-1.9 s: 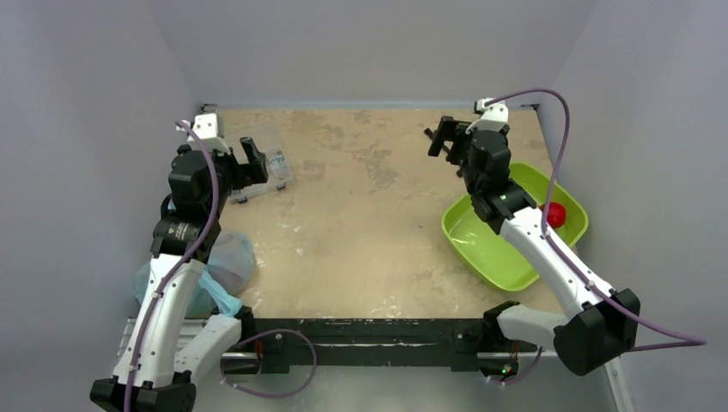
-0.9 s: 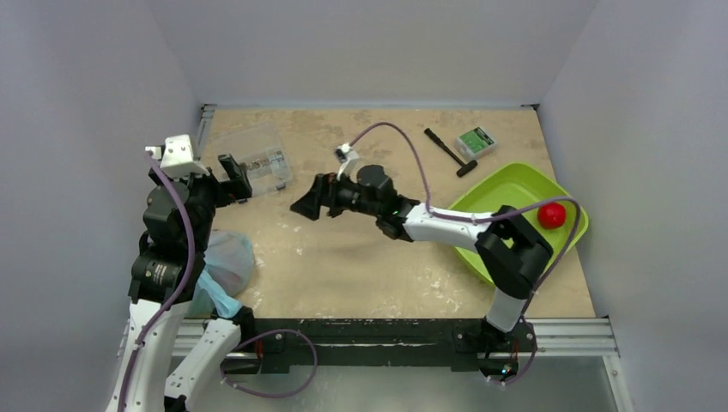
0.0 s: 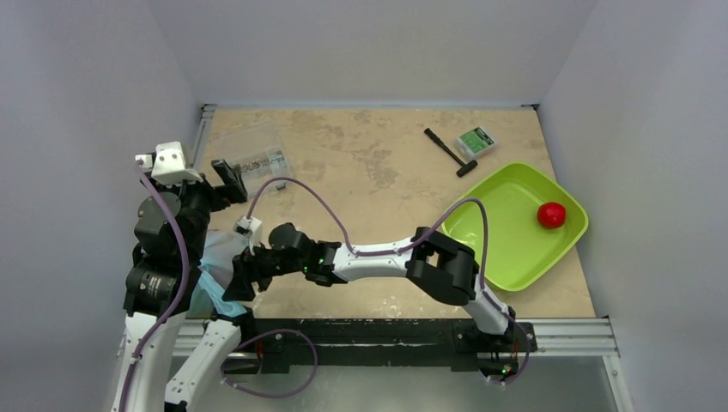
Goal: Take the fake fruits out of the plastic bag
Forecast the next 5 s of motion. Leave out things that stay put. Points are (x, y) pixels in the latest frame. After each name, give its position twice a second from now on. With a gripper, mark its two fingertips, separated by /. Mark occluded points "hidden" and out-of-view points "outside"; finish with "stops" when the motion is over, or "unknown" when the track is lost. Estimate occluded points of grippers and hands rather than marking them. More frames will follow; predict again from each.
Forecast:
light blue plastic bag: (196, 277) (196, 277) (208, 275) (262, 266) (303, 259) (317, 251) (326, 239) (334, 228) (337, 225) (334, 231) (332, 236)
robot's left gripper: (195, 172)/(237, 165) (200, 171)/(240, 163) (206, 169)/(245, 163) (235, 168)/(270, 166) (285, 175)/(314, 179) (290, 221)/(317, 231) (310, 246)/(328, 251) (328, 217)/(328, 217) (333, 223)/(333, 223) stops
robot's right gripper: (223, 296)/(232, 284) (222, 301)/(228, 290) (231, 291)/(231, 291) (312, 233)/(312, 233) (367, 234)/(367, 234) (376, 238)/(376, 238) (370, 238)/(370, 238) (369, 238)/(369, 238) (353, 253)/(359, 249) (347, 208)/(369, 201) (335, 212)/(352, 205)

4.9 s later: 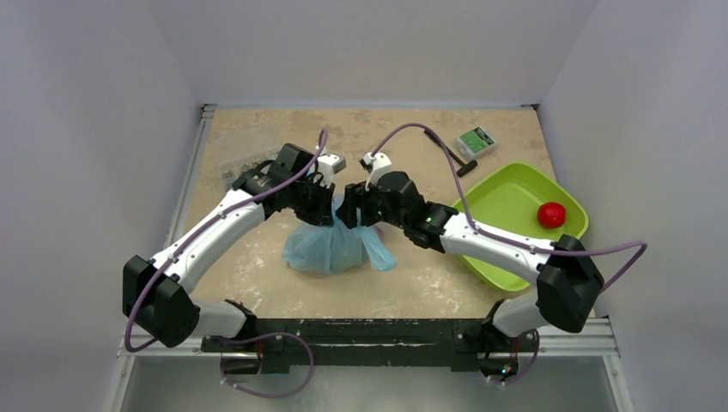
robot's left gripper: (333, 224)/(333, 224) (335, 226)/(335, 226) (336, 224)/(336, 224) (333, 214)/(333, 214) (321, 207)/(341, 221) (330, 210)/(347, 220) (332, 209)/(332, 209) (325, 208)/(325, 208) stops
robot's right gripper: (337, 211)/(354, 204) (334, 207)/(347, 204) (340, 207)/(342, 207) (360, 198)/(360, 198) (363, 203)/(363, 203) (357, 203)/(357, 203) (360, 200)/(360, 200) (370, 199)/(372, 198) (346, 201)/(361, 189) (338, 218)/(351, 203) (346, 221)/(355, 212)

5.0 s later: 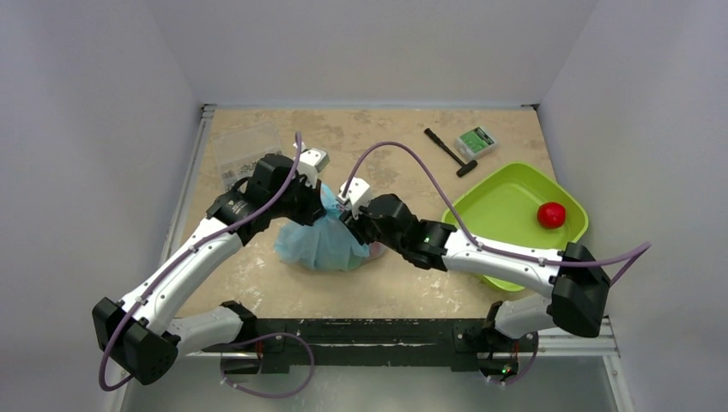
light blue plastic bag: (330, 234) (338, 233) (337, 234) (336, 238) (336, 238) (338, 237) (338, 237) (338, 237) (337, 235) (336, 213) (327, 203)
red fake fruit: (372, 245) (374, 246) (372, 249) (372, 250) (373, 250) (374, 249) (374, 249) (374, 249) (374, 247) (371, 220) (370, 197)
robot's left gripper: (325, 212)/(325, 212) (323, 208)/(323, 208) (313, 200)/(332, 211) (333, 197)/(348, 207) (322, 203)/(322, 203) (318, 201)/(318, 201) (319, 202)/(319, 202) (325, 192)/(344, 209) (338, 200)/(338, 200) (284, 171)/(284, 171) (295, 169)/(295, 169)
robot's right gripper: (347, 221)/(355, 213) (380, 210)/(380, 210) (379, 220)/(379, 220) (373, 219)/(373, 219) (389, 221)/(390, 221) (377, 209)/(399, 199) (354, 201)/(373, 189) (356, 196)/(356, 196) (356, 193)/(356, 193) (365, 152)/(365, 152) (352, 126)/(360, 126)

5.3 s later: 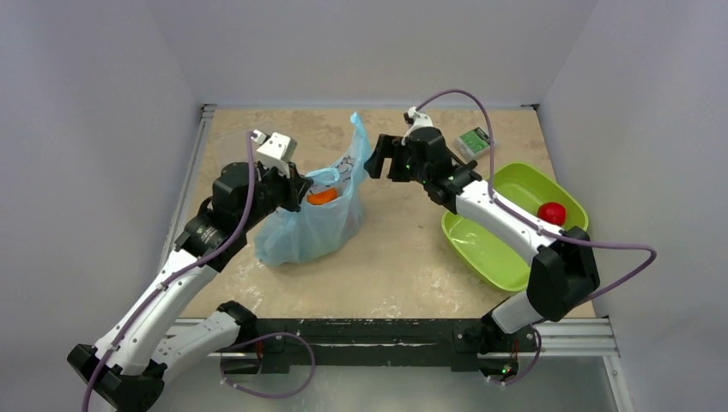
light blue plastic bag: (316, 214) (316, 213) (315, 214) (315, 215) (315, 215) (323, 206) (328, 201) stops
orange fake fruit: (324, 197) (324, 198) (329, 198) (331, 198) (331, 198) hidden hidden hidden hidden (330, 181) (330, 181)
red fake fruit: hidden hidden (342, 209) (342, 209) (342, 209) (352, 198) (356, 192) (360, 187) stops
robot's left gripper: (312, 180)/(312, 180) (317, 183)/(317, 183) (297, 176)/(322, 193) (263, 150)/(295, 154) (293, 181)/(320, 181) (309, 183)/(309, 183) (298, 149)/(298, 149) (307, 162)/(307, 162) stops
robot's right gripper: (366, 163)/(391, 165) (333, 185)/(357, 194) (345, 218)/(345, 218) (343, 213)/(343, 213) (344, 213)/(344, 213) (353, 198)/(353, 198) (372, 165)/(372, 165) (369, 177)/(390, 174) (344, 143)/(367, 128) (312, 178)/(319, 163) (311, 265)/(312, 263)

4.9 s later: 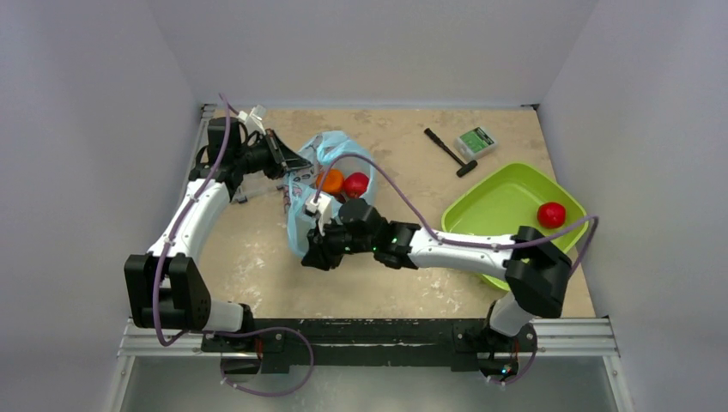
light blue plastic bag: (330, 197) (330, 198) (329, 196) (329, 202) (330, 210) (331, 218) stops
orange fake fruit: (330, 181) (329, 182) (329, 180) (328, 185) (327, 193) (326, 201) hidden hidden hidden hidden hidden
green fake fruit: hidden hidden hidden hidden hidden hidden (332, 228) (339, 225) (338, 221) hidden (350, 219)
robot's left gripper: (310, 163)/(310, 163) (286, 183)/(309, 175) (278, 218)/(301, 207) (310, 234)/(310, 234) (316, 249)/(316, 249) (316, 257)/(316, 257) (308, 277)/(308, 277) (313, 276)/(313, 276) (314, 271)/(314, 271) stops
robot's right gripper: (301, 260)/(303, 256) (310, 251)/(311, 249) (309, 253)/(311, 251) (319, 255)/(326, 249) (315, 209)/(319, 207) (334, 200)/(339, 198) (341, 221)/(352, 216) (324, 207)/(347, 200) (318, 201)/(340, 192) stops

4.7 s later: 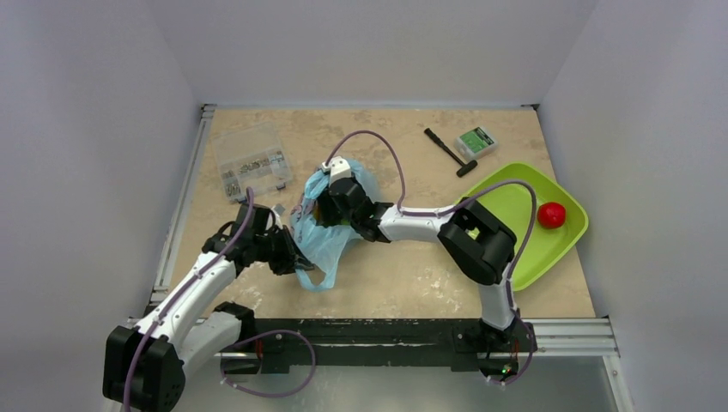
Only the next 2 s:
dark purple fake fruit: (325, 208) (329, 203) (337, 215) (390, 223) (444, 230)
robot's left gripper: (313, 267)/(313, 267) (312, 265)/(312, 265) (310, 260)/(310, 260) (310, 257)/(310, 257) (313, 252)/(313, 252)
robot's right gripper: (321, 202)/(338, 195) (324, 196)/(341, 189) (330, 210)/(346, 202) (418, 194)/(438, 195) (462, 212)/(480, 219)

